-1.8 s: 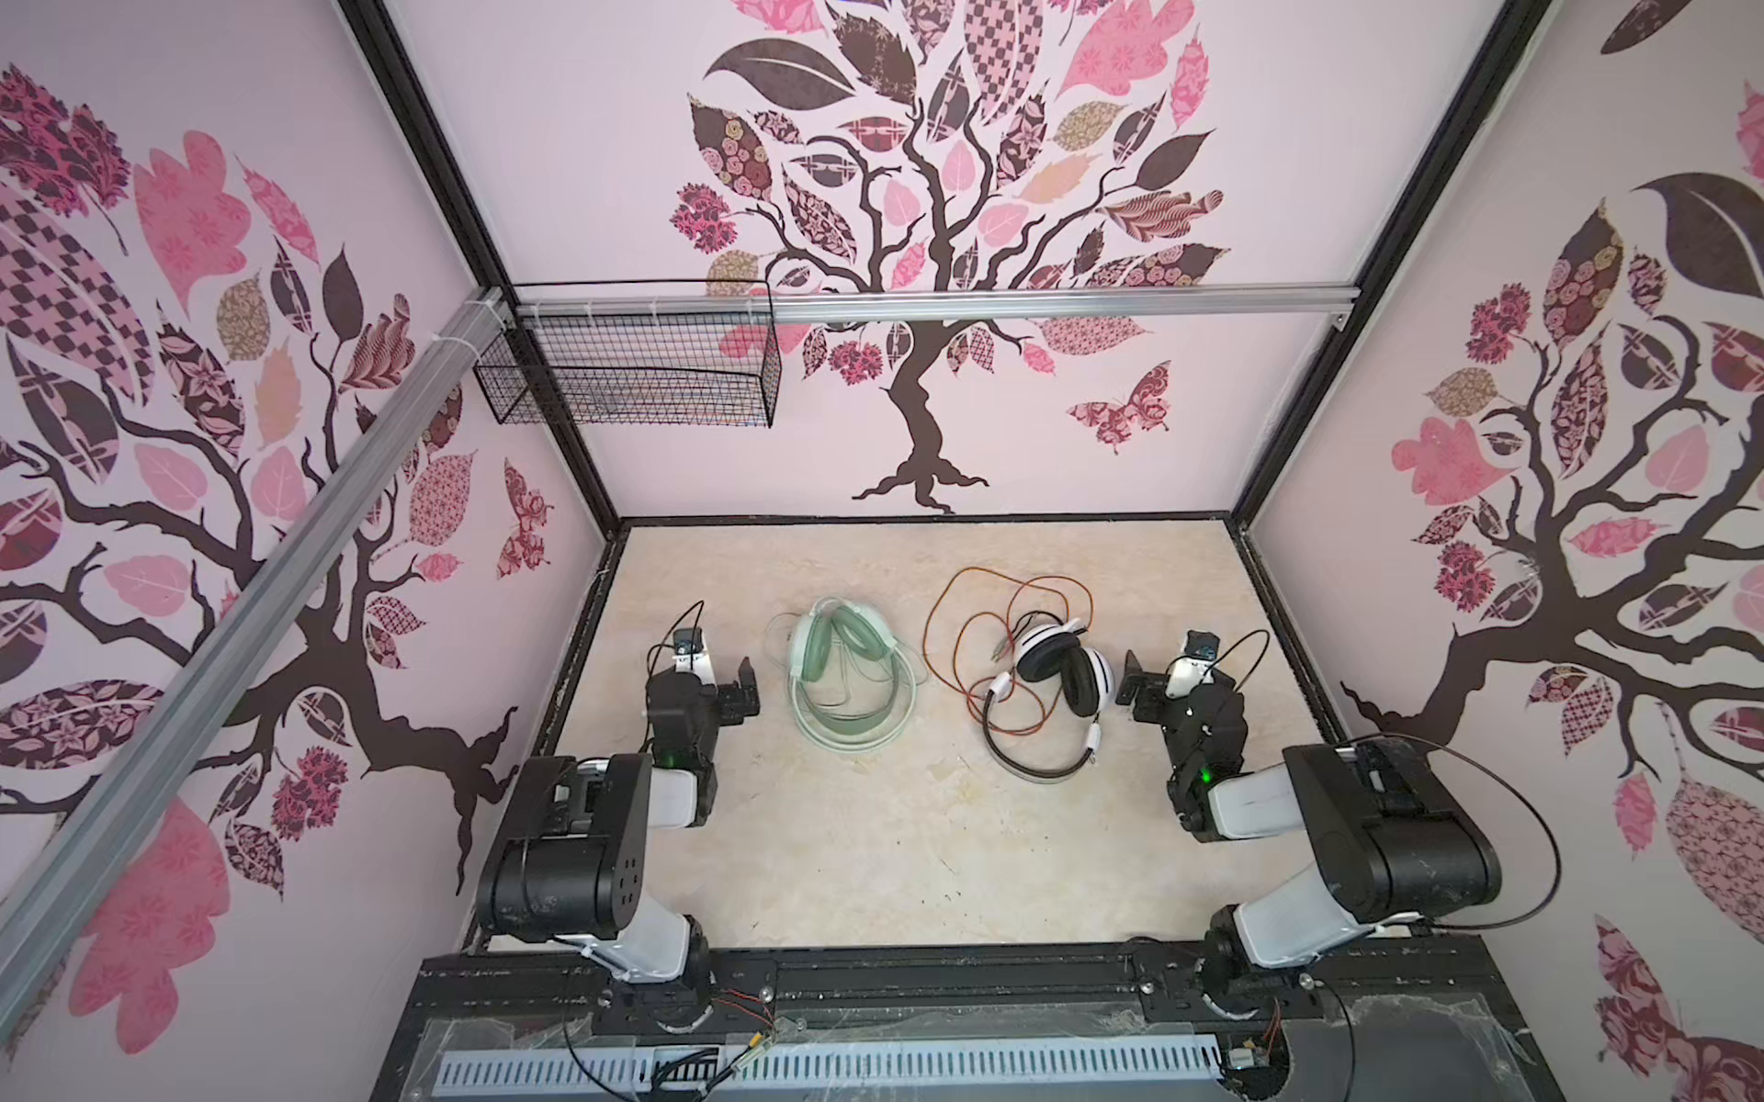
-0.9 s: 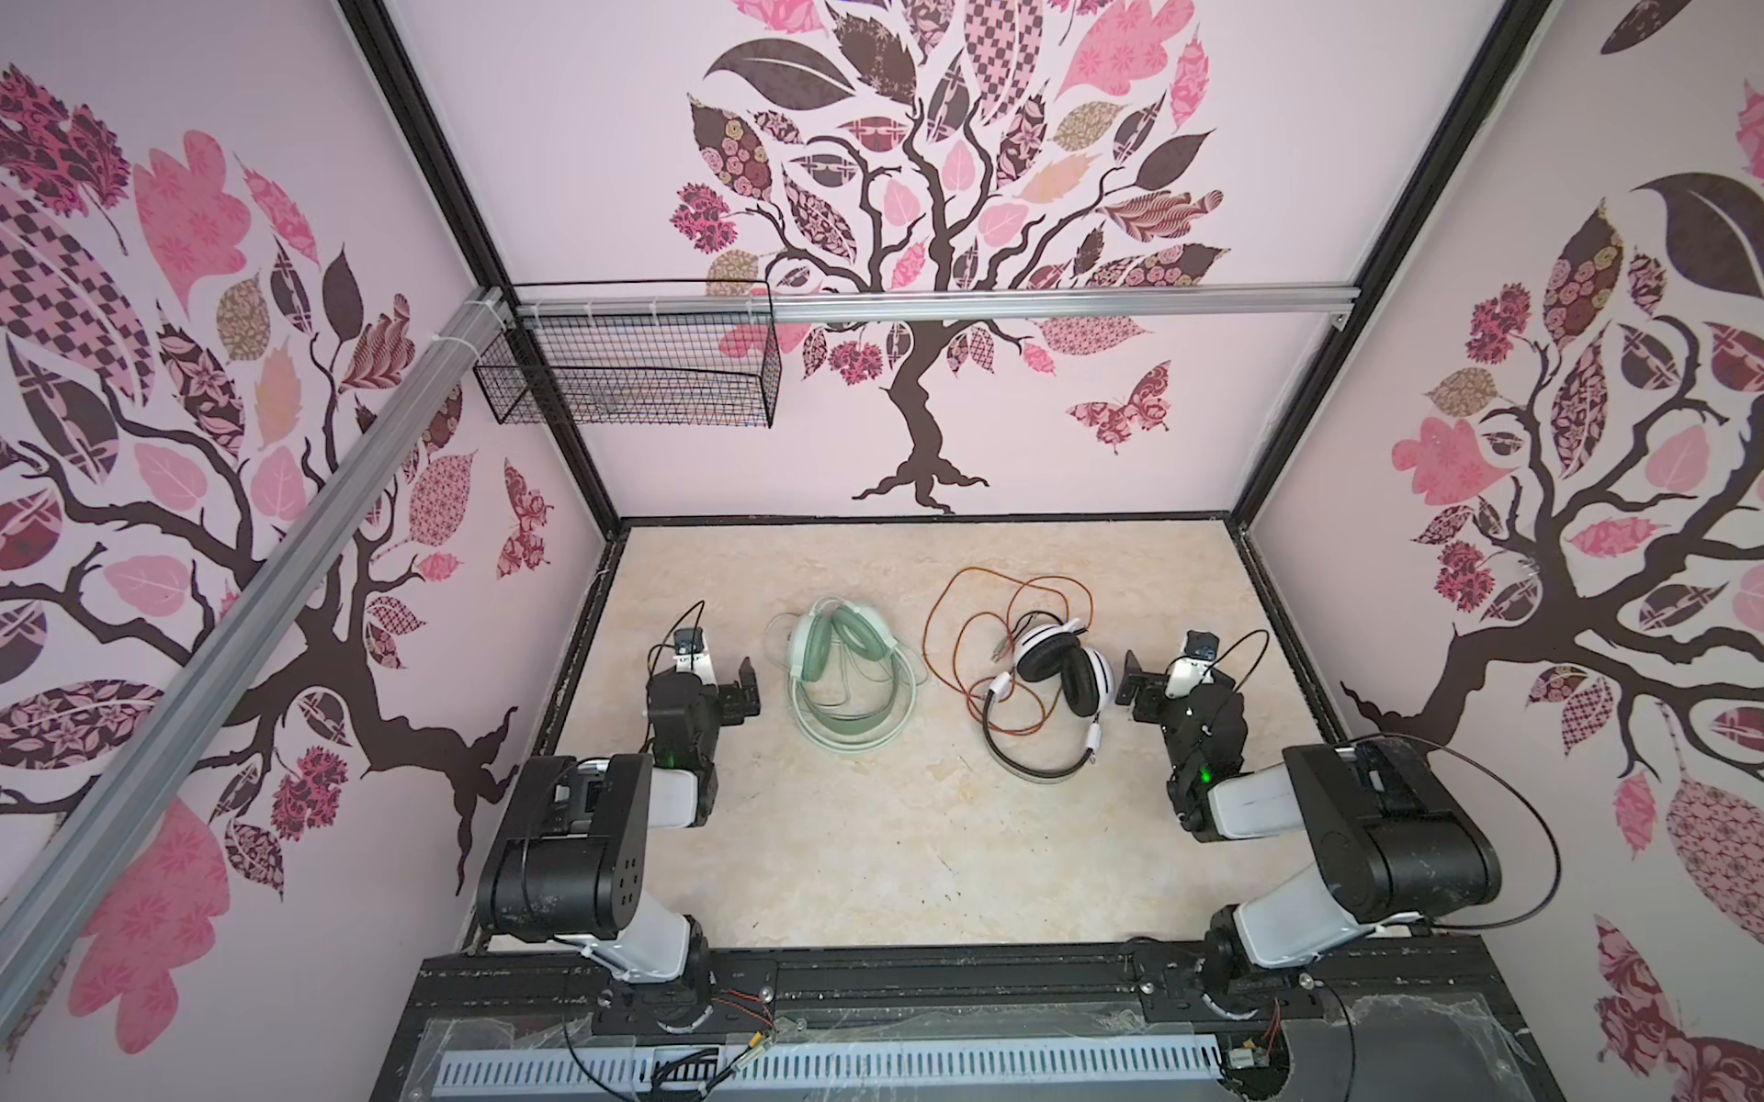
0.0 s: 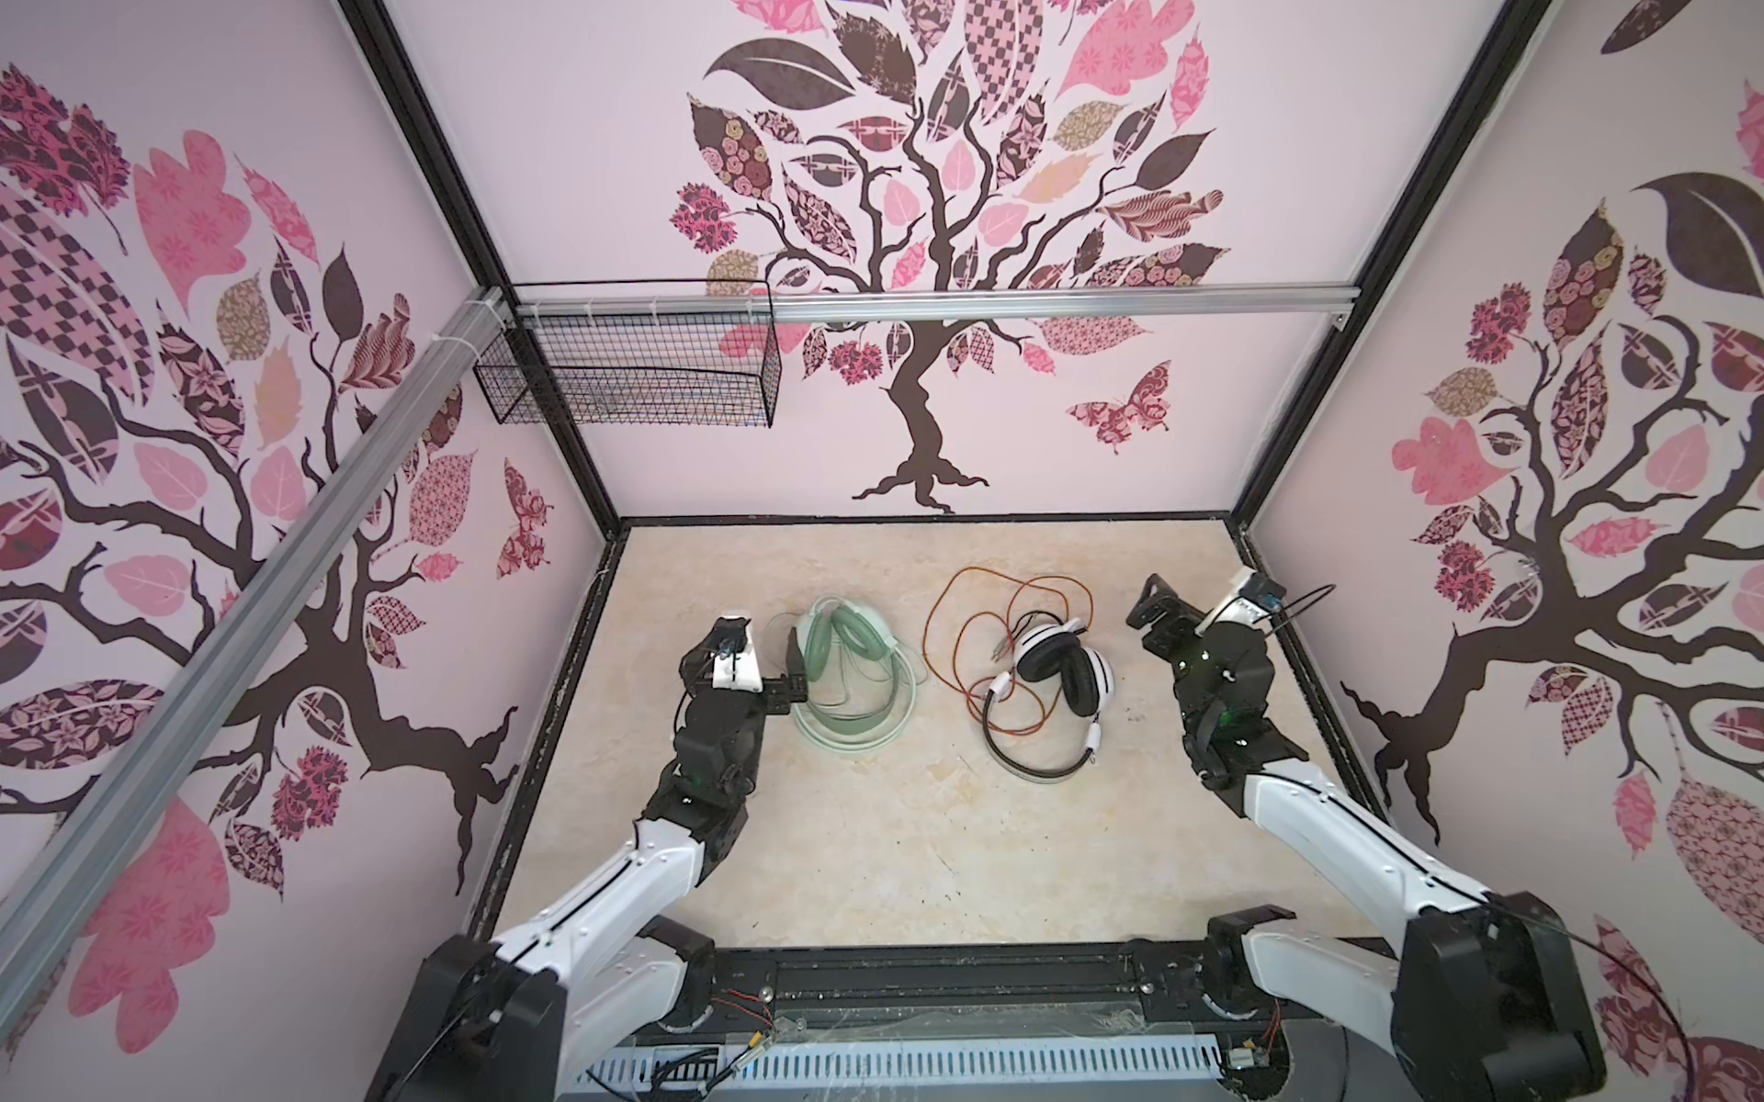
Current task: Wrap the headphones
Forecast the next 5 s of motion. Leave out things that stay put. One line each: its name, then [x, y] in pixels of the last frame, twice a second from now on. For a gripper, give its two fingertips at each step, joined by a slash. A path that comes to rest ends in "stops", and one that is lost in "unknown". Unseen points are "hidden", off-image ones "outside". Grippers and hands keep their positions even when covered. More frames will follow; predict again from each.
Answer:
mint green wired headphones: [849, 672] [849, 672] [849, 672] [849, 672] [843, 670] [867, 686] [912, 695] stops
robot's left gripper: [726, 632]/[798, 634] [718, 677]/[789, 664] [682, 748]/[749, 748] [690, 759]/[752, 767] [706, 756]/[767, 768] [708, 755]/[769, 766] [785, 779]/[843, 768] [813, 780]/[878, 758] [817, 761]/[881, 737] [811, 774]/[874, 743] [826, 776]/[873, 751]
robot's right gripper: [1155, 580]/[1211, 613] [1022, 647]/[1079, 647] [904, 646]/[944, 623] [845, 631]/[883, 605] [838, 629]/[871, 609] [870, 644]/[885, 636] [968, 645]/[988, 643] [963, 650]/[985, 650] stops

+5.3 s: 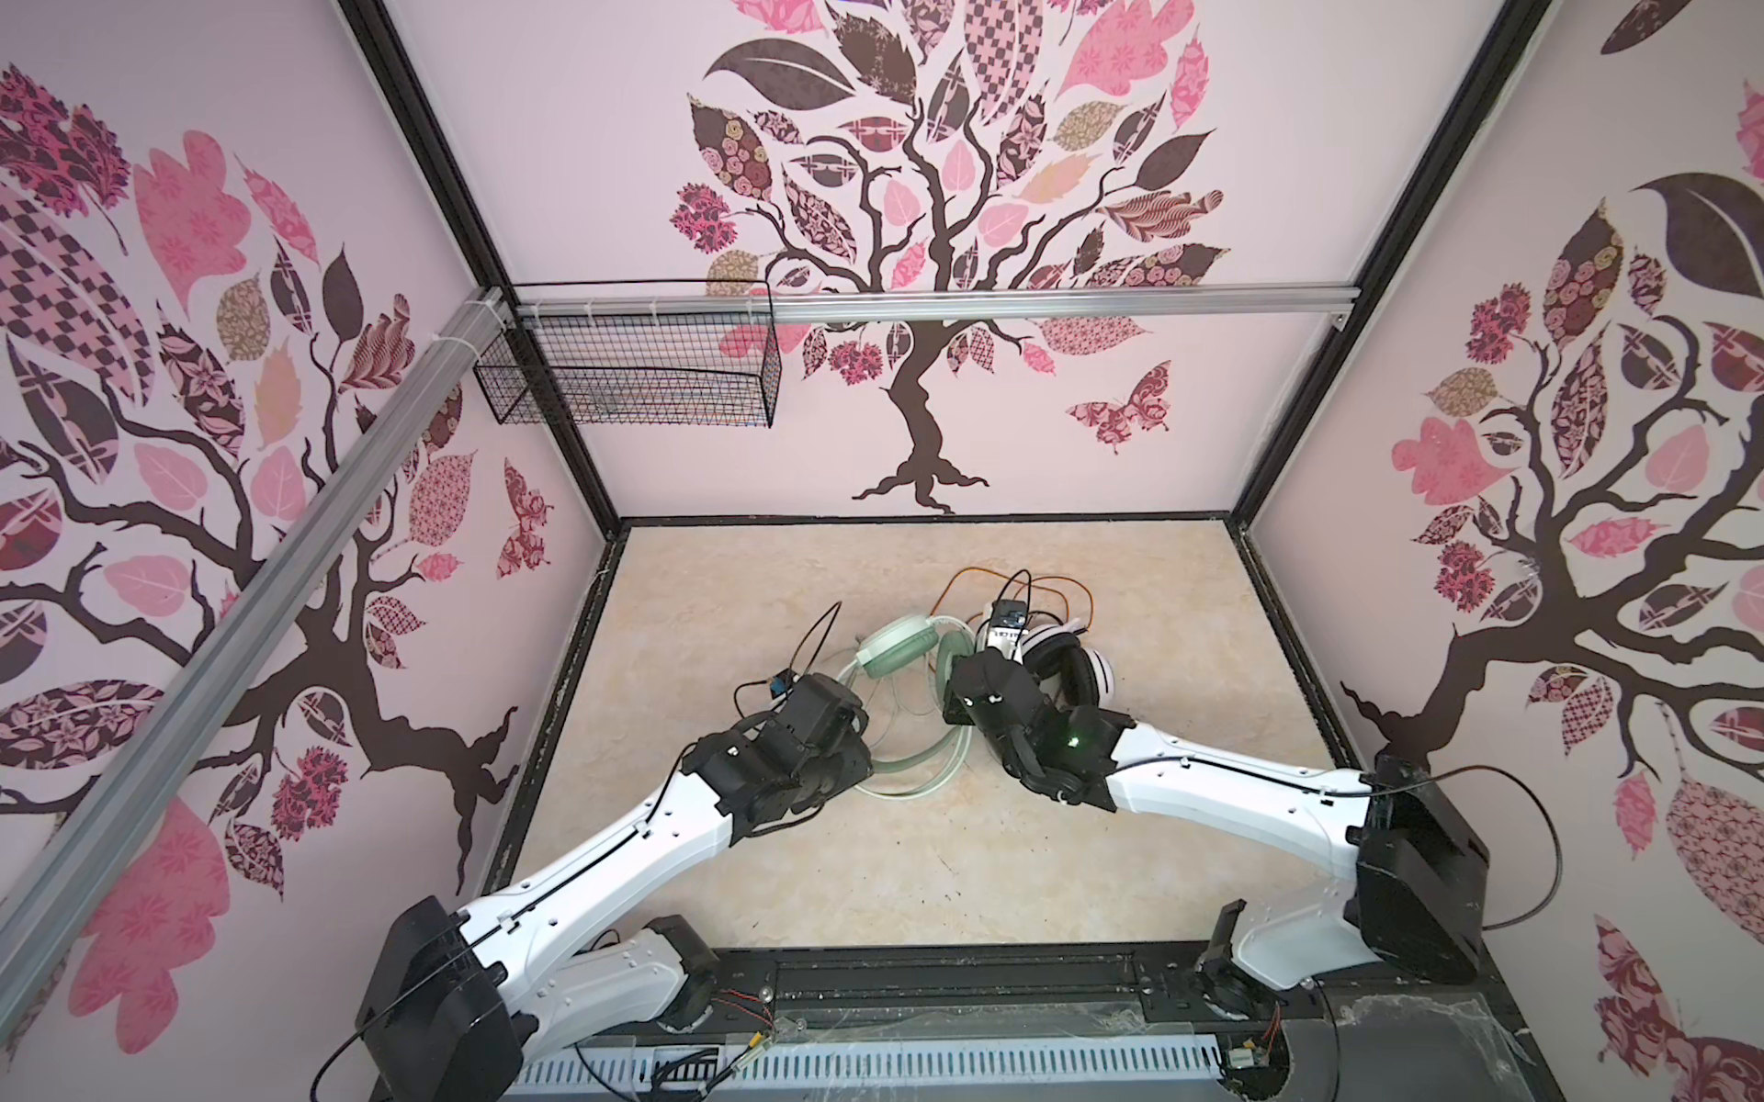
mint green wired headphones: [910, 697] [904, 705] [877, 692] [897, 737] [903, 737] [902, 722] [897, 692] [902, 690] [911, 695] [912, 685] [906, 676]
robot's left gripper: [843, 768]/[866, 755] [843, 756]/[845, 754] [779, 720]/[782, 720] [817, 775]/[819, 774] [824, 783]/[826, 783] [826, 761]/[828, 761] [818, 723]/[820, 722] [820, 710]/[822, 709] [834, 735]/[836, 735] [844, 720]/[846, 719] [829, 711]/[832, 710]
robot's right gripper: [955, 658]/[977, 659] [939, 664]/[992, 662] [988, 727]/[1033, 696] [1015, 716]/[1041, 716] [982, 747]/[1005, 732] [990, 763]/[1004, 747] [987, 771]/[998, 752] [957, 809]/[976, 787] [1020, 795]/[1046, 790] [959, 827]/[994, 827] [910, 795]/[935, 806]

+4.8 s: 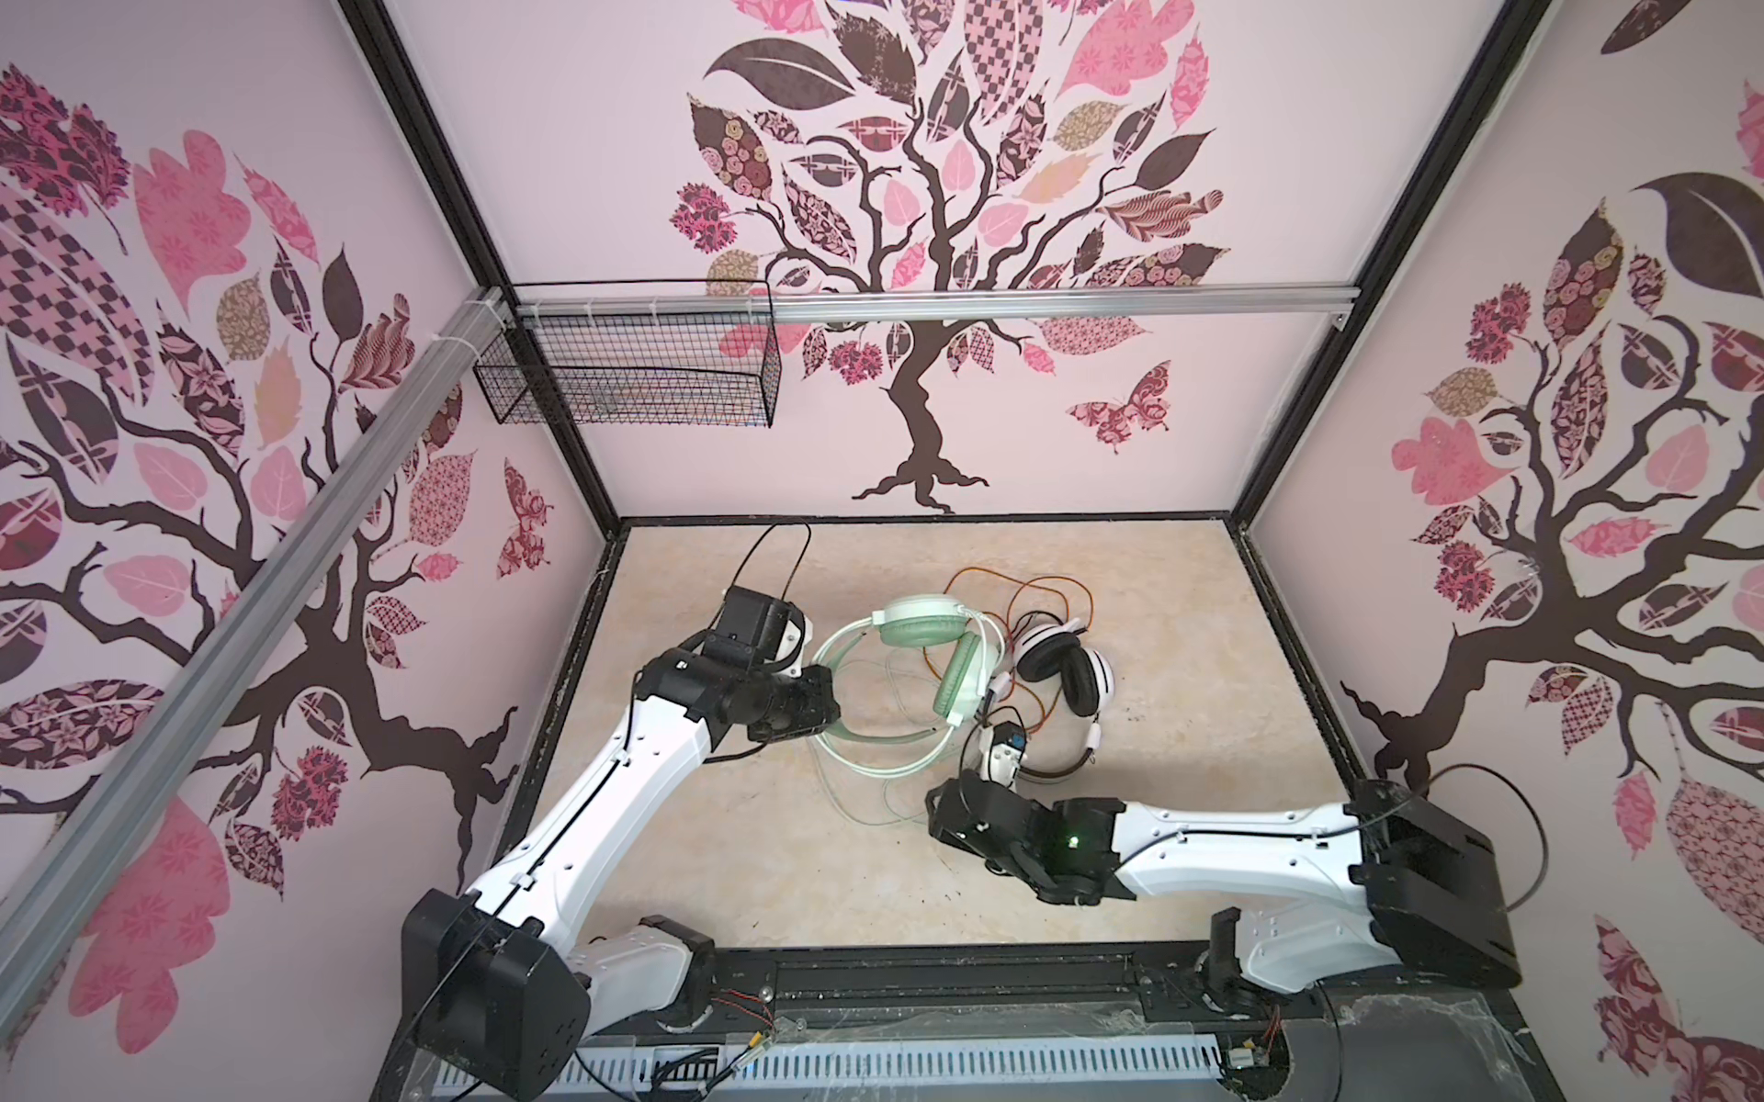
mint green wired headphones: [910, 678] [901, 672] [899, 672] [901, 675] [904, 678] [945, 673] [987, 668] [1018, 665] [1007, 672] [996, 678] [969, 680]
robot's left gripper: [836, 714]/[838, 713] [826, 704]/[828, 704] [825, 708]/[827, 707] [826, 708]/[828, 708] [828, 709]/[831, 709] [820, 704]/[822, 703] [862, 730]/[864, 730] [906, 720]/[908, 719] [874, 708]/[875, 707] stops
robot's right gripper: [926, 797]/[953, 807] [907, 802]/[933, 813] [925, 804]/[944, 811] [929, 803]/[931, 803] [903, 807]/[905, 807] [826, 816]/[863, 811] [893, 857]/[920, 834] [985, 833]/[1004, 814] [948, 847]/[971, 823] [952, 806]/[1010, 777] [972, 765]/[1033, 723]

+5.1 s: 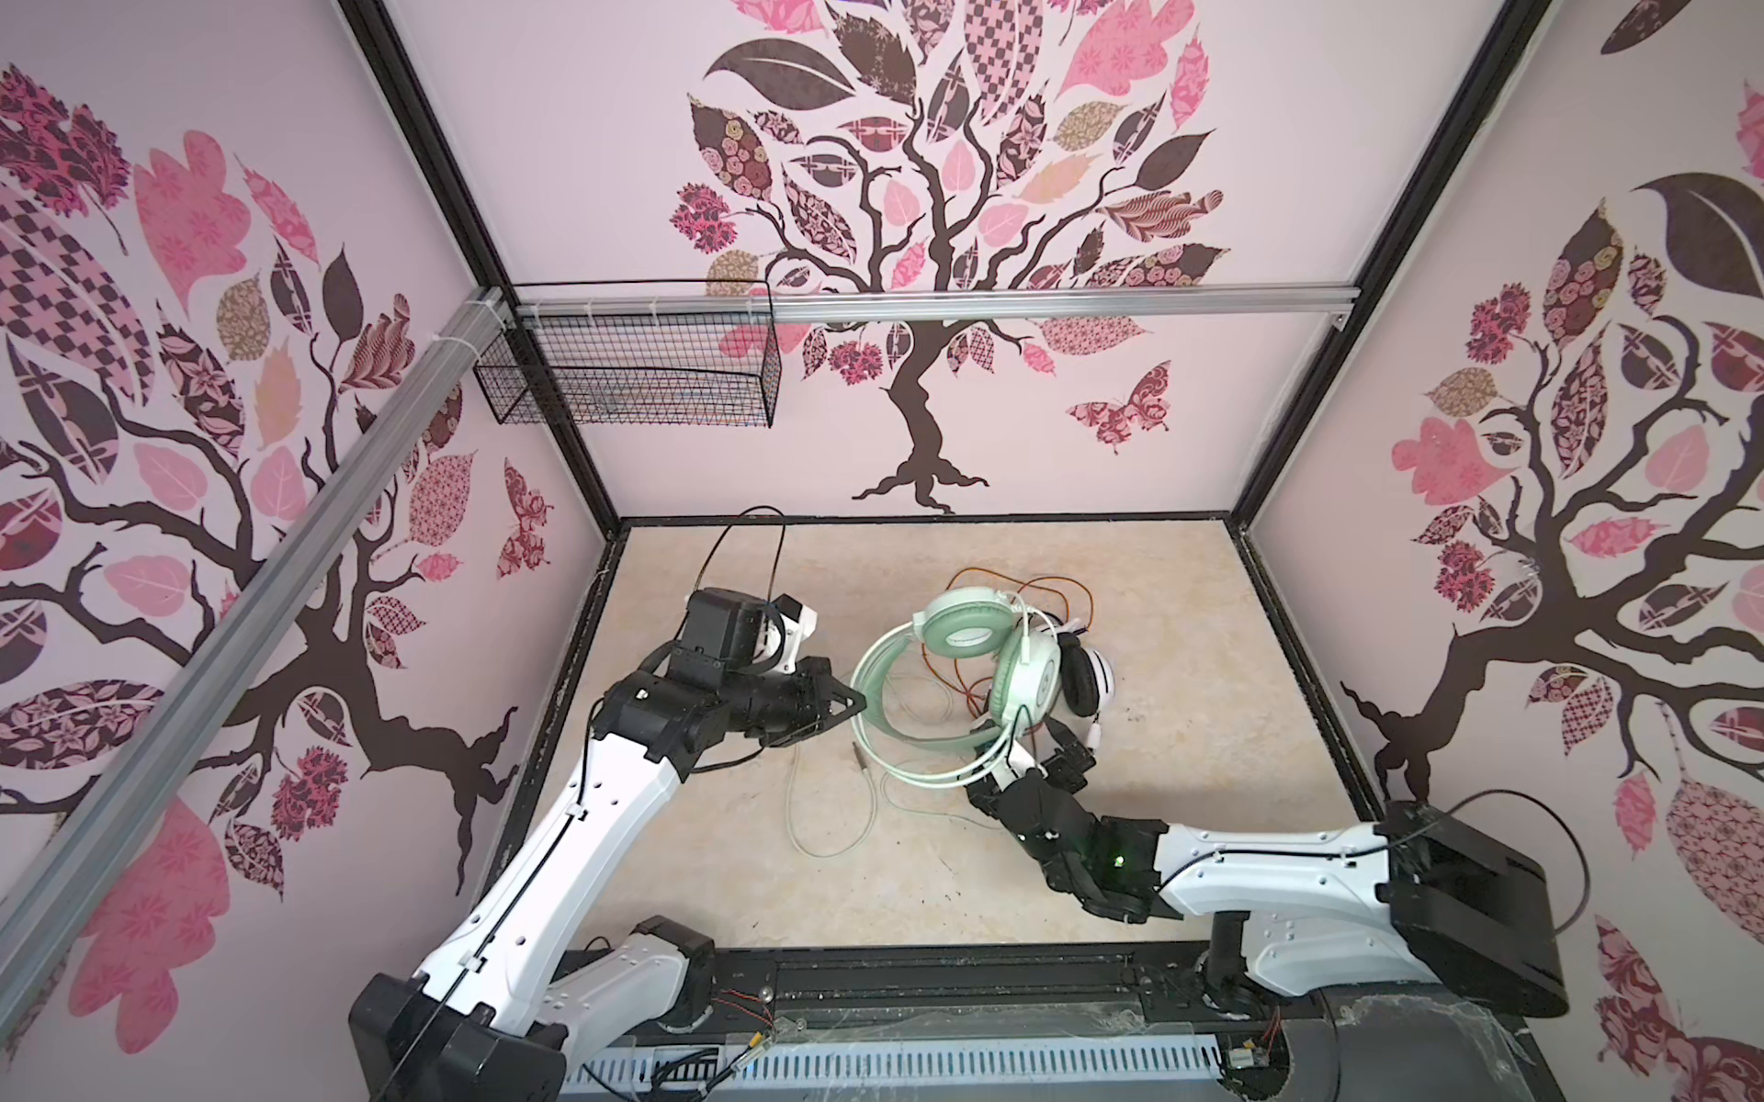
mint green wired headphones: [962, 680] [948, 680] [921, 694] [910, 725] [901, 759] stops
robot's left gripper: [861, 705]/[862, 704] [851, 704]/[852, 704] [840, 699]/[840, 699] [821, 714]/[822, 714] [820, 764]/[821, 763] [817, 776]/[824, 774] [809, 782]/[858, 766] [810, 826]/[856, 801] [814, 836]/[849, 813] [820, 837]/[837, 826] [837, 830]/[839, 828]
robot's right gripper: [981, 754]/[1040, 713] [984, 766]/[1036, 718] [971, 805]/[1015, 746] [1040, 743]/[1081, 743] [1034, 734]/[1075, 726] [1029, 750]/[1075, 738] stops

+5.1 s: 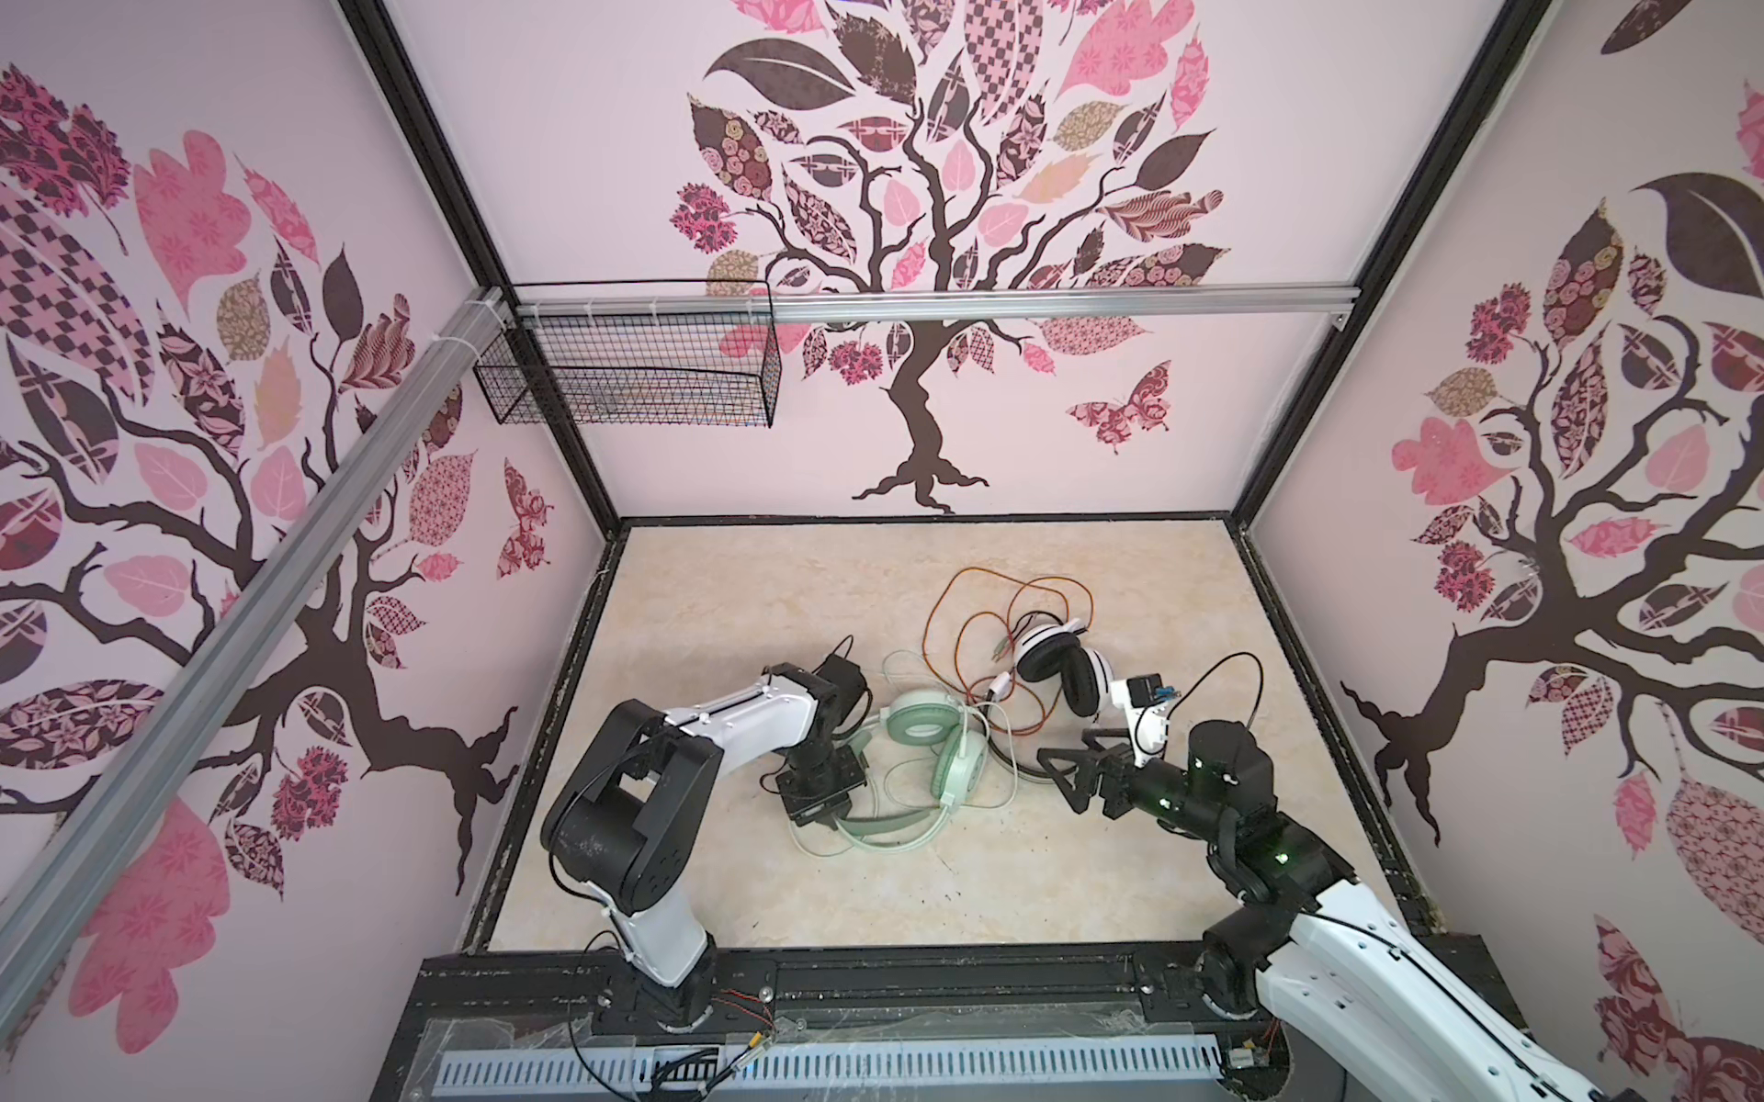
mint green wired headphones: [910, 760] [893, 722] [877, 683] [881, 647] [868, 602] [859, 557] [860, 534] [860, 533] [858, 530] [850, 541] [831, 606]
robot's left gripper: [838, 825]/[840, 824] [808, 756]/[810, 755] [780, 722]/[782, 721] [790, 693]/[792, 692] [795, 674]/[798, 673] [784, 604]/[787, 603] [789, 600]/[791, 598] [792, 598]/[794, 596] [794, 594]/[796, 593] [778, 594]/[779, 592] [743, 666]/[745, 665]
robot's right gripper: [1038, 755]/[1080, 735] [1058, 739]/[1105, 721] [1036, 760]/[1077, 738] [1008, 782]/[1044, 760] [984, 821]/[1007, 787] [960, 799]/[986, 774] [925, 775]/[946, 750] [916, 777]/[934, 753] [906, 757]/[910, 753] [916, 791]/[917, 790] [978, 805]/[980, 804]

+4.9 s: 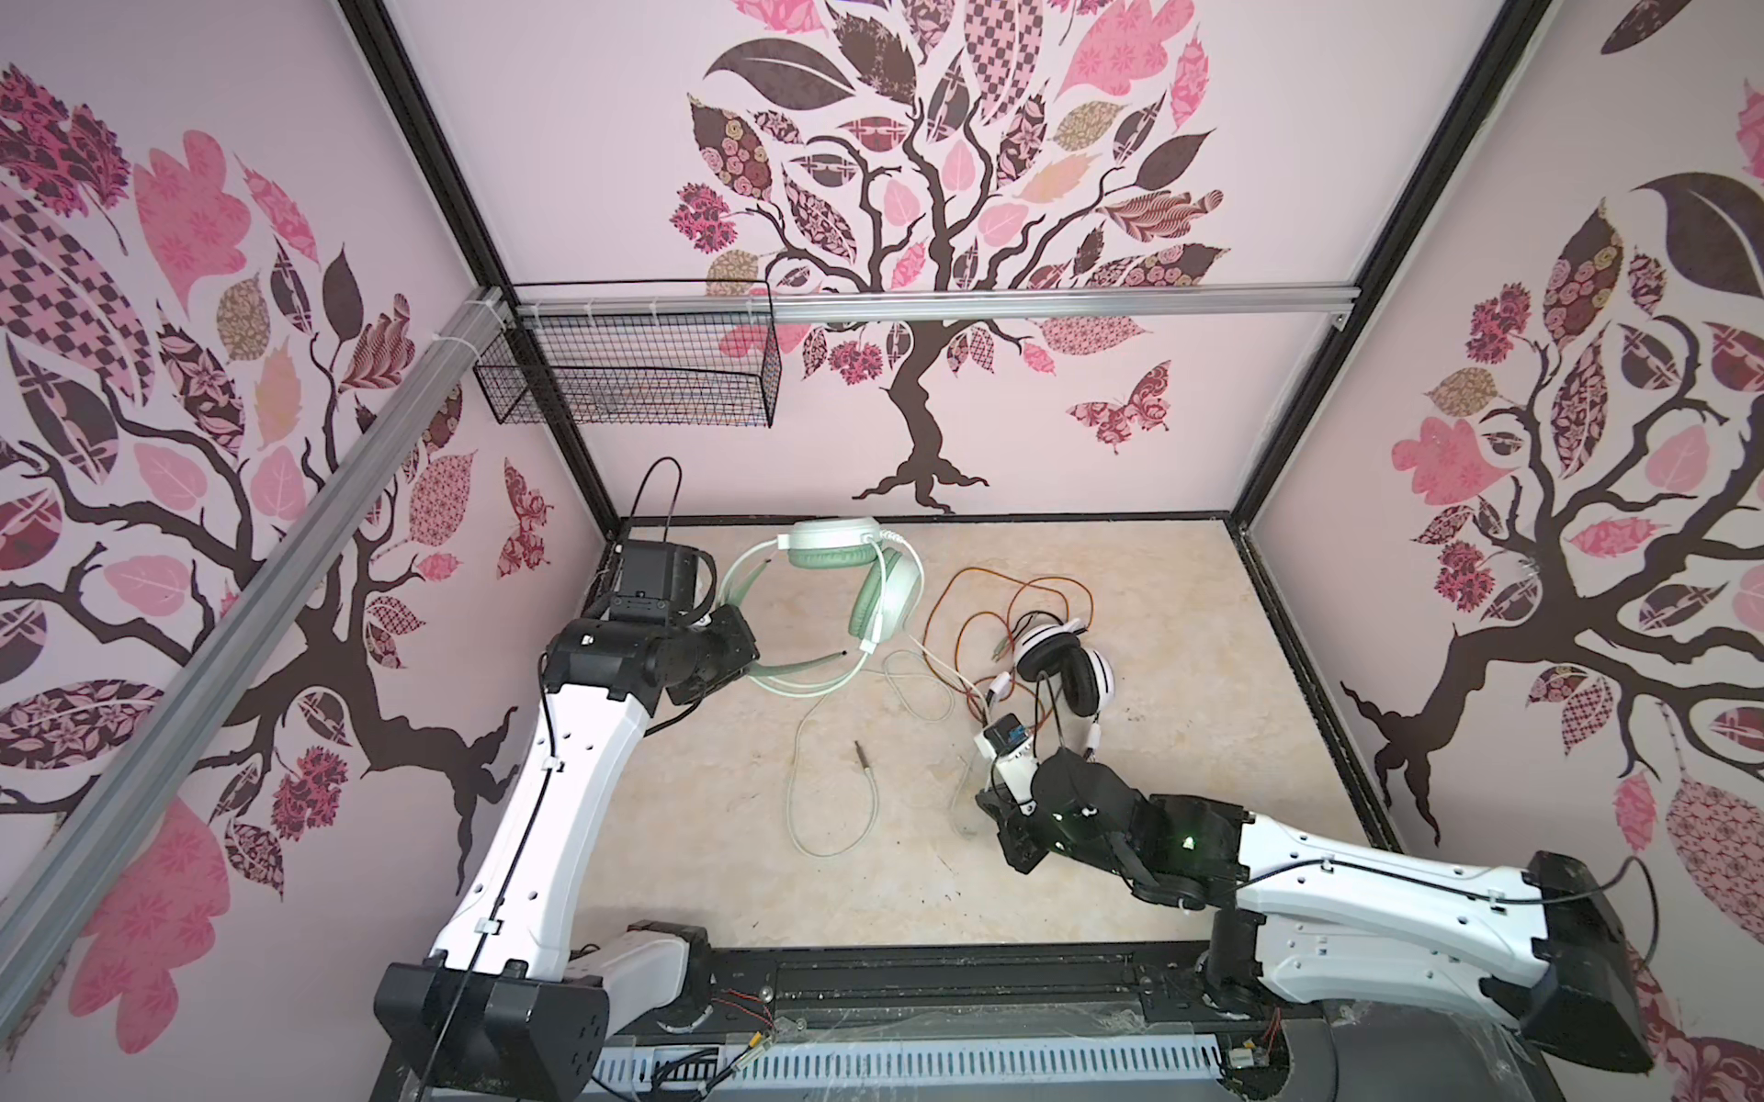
mint green wired headphones: [832, 598] [824, 636] [836, 658] [870, 700] [907, 755] [941, 778] [945, 773] [951, 763] [902, 629] [876, 524] [805, 496]
robot's left gripper: [747, 655]/[749, 654] [728, 682]/[731, 681] [722, 694]/[724, 693] [766, 716]/[768, 715] [796, 756]/[798, 756] [854, 776]/[856, 776] [852, 778]/[854, 778] [847, 751]/[850, 751] [794, 645]/[797, 645] [750, 542]/[753, 541] [617, 558]/[620, 557]
robot's right gripper: [978, 800]/[979, 799] [941, 839]/[943, 836] [909, 851]/[910, 848] [883, 772]/[885, 769] [959, 642]/[961, 640] [983, 611]/[985, 609] [976, 637]/[977, 636] [947, 701]/[951, 697] [957, 746]/[980, 712] [978, 746]/[1008, 718] [910, 691]/[944, 671]

